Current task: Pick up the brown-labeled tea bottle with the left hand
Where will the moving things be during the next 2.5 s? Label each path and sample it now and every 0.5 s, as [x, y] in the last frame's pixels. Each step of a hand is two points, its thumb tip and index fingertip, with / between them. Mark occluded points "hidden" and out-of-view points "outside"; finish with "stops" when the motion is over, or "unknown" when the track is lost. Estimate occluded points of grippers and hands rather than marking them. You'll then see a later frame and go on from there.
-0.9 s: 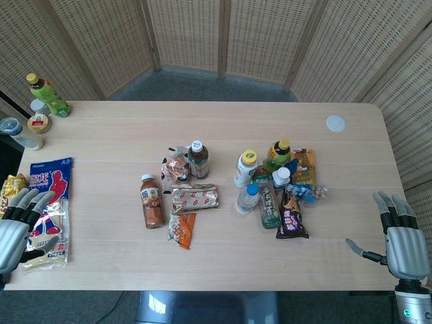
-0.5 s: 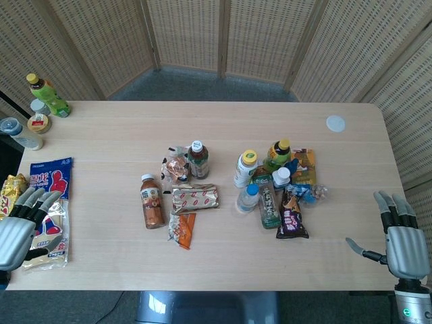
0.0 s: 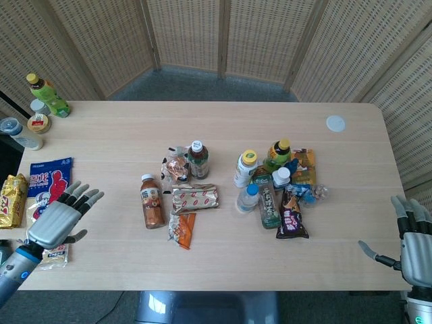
brown-labeled tea bottle: [152, 202] [152, 202] [151, 202] [145, 206] [129, 191] [117, 157]
left robot hand: [86, 231]/[103, 193] [124, 222]/[150, 192] [139, 222]/[163, 197] [144, 219]/[158, 201] [132, 205]/[142, 184] [124, 174]/[131, 147]
right robot hand: [359, 242]/[393, 197] [373, 244]/[410, 200] [377, 245]/[417, 202] [382, 246]/[424, 204] [375, 244]/[414, 201] [375, 245]/[414, 203]

